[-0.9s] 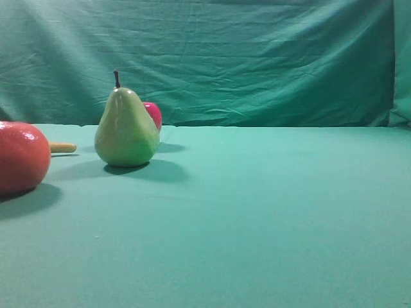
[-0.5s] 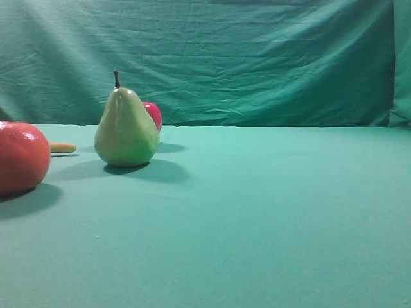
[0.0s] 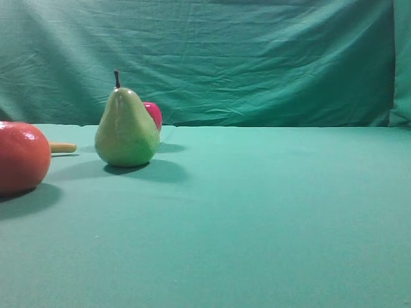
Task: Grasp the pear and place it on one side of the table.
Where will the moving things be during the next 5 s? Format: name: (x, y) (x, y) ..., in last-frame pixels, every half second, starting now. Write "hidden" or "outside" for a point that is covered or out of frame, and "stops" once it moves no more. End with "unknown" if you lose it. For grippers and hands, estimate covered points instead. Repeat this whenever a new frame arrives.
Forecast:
green pear: (127, 129) (127, 129) (127, 129) (127, 129) (127, 129) (127, 129) (140, 118) (283, 41) (385, 82) (377, 134) (379, 135)
black two-finger gripper: hidden hidden hidden hidden (177, 56) (102, 108) (115, 140) (257, 57) (363, 100) (352, 137) (353, 72)

